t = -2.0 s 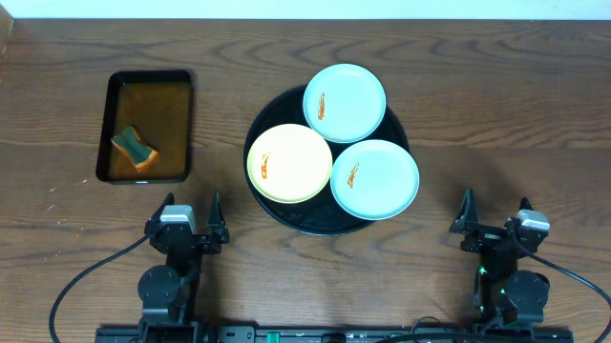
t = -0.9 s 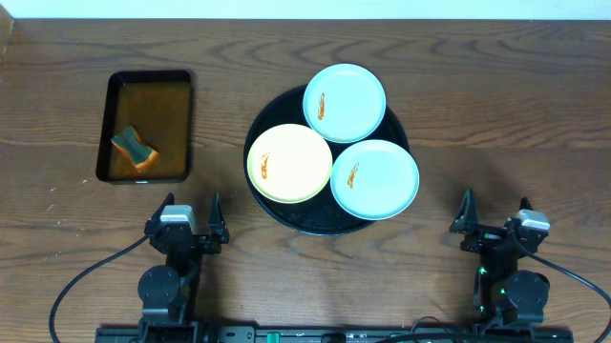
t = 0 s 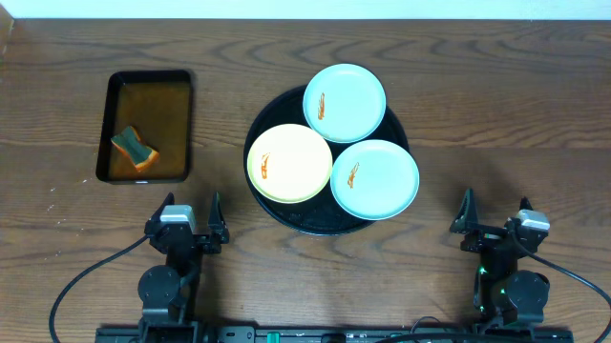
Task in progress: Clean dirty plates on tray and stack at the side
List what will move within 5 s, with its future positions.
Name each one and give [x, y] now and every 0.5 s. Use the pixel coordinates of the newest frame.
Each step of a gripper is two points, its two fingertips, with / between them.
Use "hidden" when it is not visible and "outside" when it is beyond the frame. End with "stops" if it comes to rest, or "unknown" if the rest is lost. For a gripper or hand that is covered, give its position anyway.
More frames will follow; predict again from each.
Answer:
green and orange sponge: [135, 149] [135, 149] [135, 149] [135, 149] [135, 149] [135, 149] [135, 149] [135, 149] [136, 148] [140, 145] [114, 88]
robot's left gripper: [176, 195]/[217, 195] [176, 194]/[217, 194] [233, 196]/[252, 227] [194, 194]/[228, 187] [123, 129]/[162, 111] [114, 132]/[145, 111] [116, 151]/[141, 132] [122, 152]/[141, 137] [127, 155]/[141, 143] [138, 144]/[139, 143] [98, 70]/[100, 69]

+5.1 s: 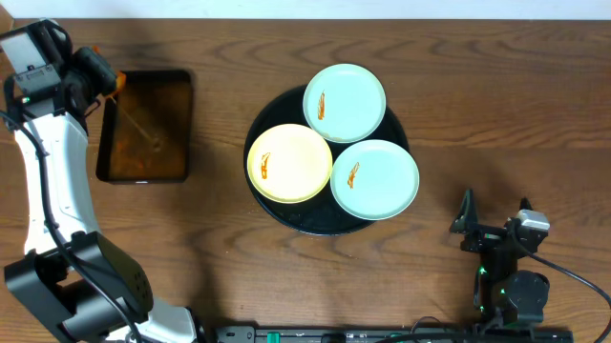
green and orange sponge: [107, 73] [133, 99] [126, 74] [126, 61] [140, 87] [112, 68] [115, 64] [113, 63] [111, 63] [118, 60] [125, 56]
robot's left gripper: [97, 68]/[99, 67] [126, 95]/[127, 94] [128, 65]/[129, 64] [121, 55]/[122, 54] [133, 75]/[133, 73] [118, 65]/[117, 63] [121, 65]/[119, 63] [121, 65]/[119, 63] [117, 65]/[116, 64] [134, 105]/[133, 103] [127, 55]/[126, 53]

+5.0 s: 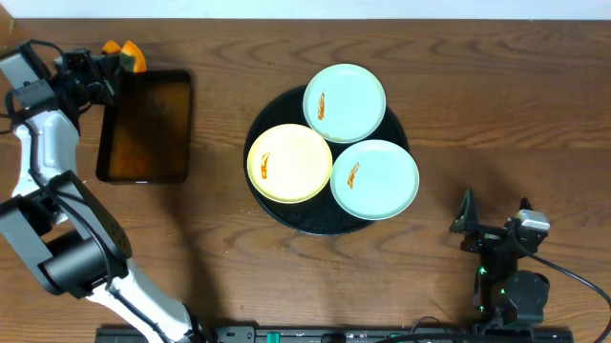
green and orange sponge: [125, 56] [157, 86] [132, 44] [128, 73] [131, 69] [113, 24] [142, 89] [109, 30] [96, 24] [84, 18] [70, 15]
robot's left gripper: [127, 55]/[126, 53] [154, 79]/[153, 77] [143, 75]/[143, 73] [122, 46]/[122, 44] [134, 111]/[134, 109] [115, 34]/[115, 32] [130, 83]/[132, 81] [105, 38]/[107, 37] [108, 25]/[110, 24] [143, 99]/[145, 98] [56, 5]/[59, 4]

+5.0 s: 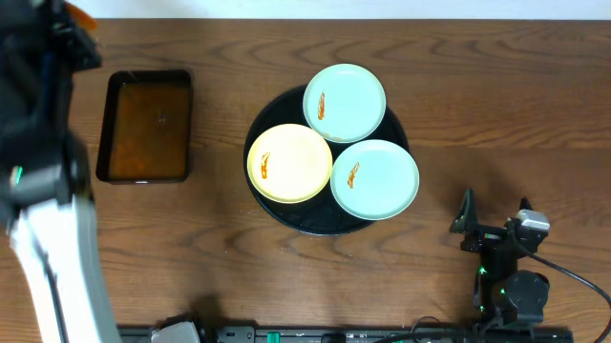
green and orange sponge: [73, 12] [139, 60] [214, 108] [288, 156] [294, 159] stops
robot's left gripper: [54, 1]/[58, 0] [234, 106]/[236, 106] [300, 158]/[302, 158] [286, 142]/[315, 145] [223, 138]/[263, 142] [215, 154]/[255, 155] [216, 156]/[256, 156] [215, 161]/[255, 162] stops
robot's right gripper: [470, 190]/[521, 199] [470, 190]/[521, 199] [470, 190]/[521, 199] [470, 190]/[521, 199] [470, 190]/[521, 199] [468, 195]/[514, 178] [414, 146]/[447, 122] [334, 134]/[362, 133] [321, 137]/[359, 134] [321, 146]/[336, 143] [324, 152]/[335, 149]

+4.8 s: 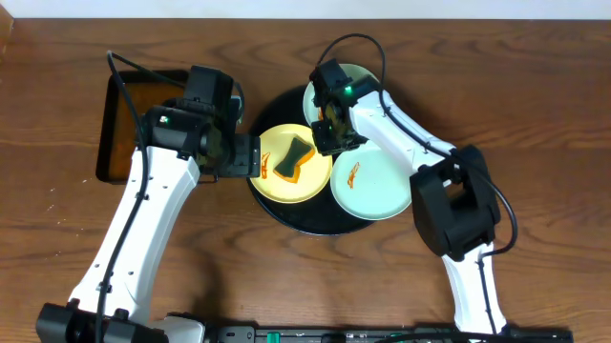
robot's left gripper: [215, 163]/[255, 163] [215, 161]/[255, 162] [234, 139]/[268, 141] [258, 149]/[281, 157] [273, 144]/[293, 154] [279, 147]/[298, 158] [282, 147]/[302, 158] [282, 157]/[301, 167] [285, 152]/[301, 162] [284, 156]/[300, 166] [290, 163]/[293, 164]

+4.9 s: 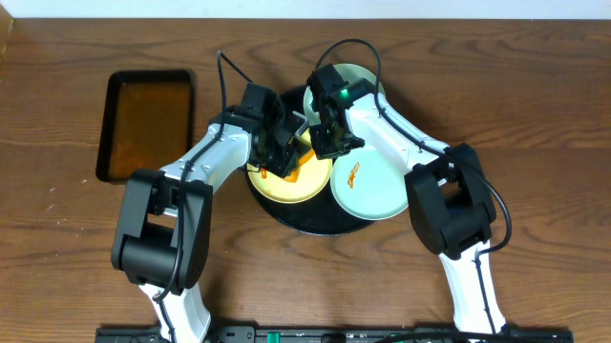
green and orange sponge: [294, 159] [294, 157] [281, 155] [268, 153] [273, 156] [270, 165] [262, 159] [274, 162] [276, 171] [233, 160] [170, 139]
robot's left gripper: [288, 162]/[296, 166] [292, 160]/[294, 160] [281, 163]/[283, 163] [258, 162]/[260, 162] [264, 154]/[266, 153] [265, 167]/[266, 167] [242, 163]/[244, 162] [280, 168]/[282, 167] [256, 183]/[258, 183] [230, 144]/[232, 144] [164, 137]/[165, 135]

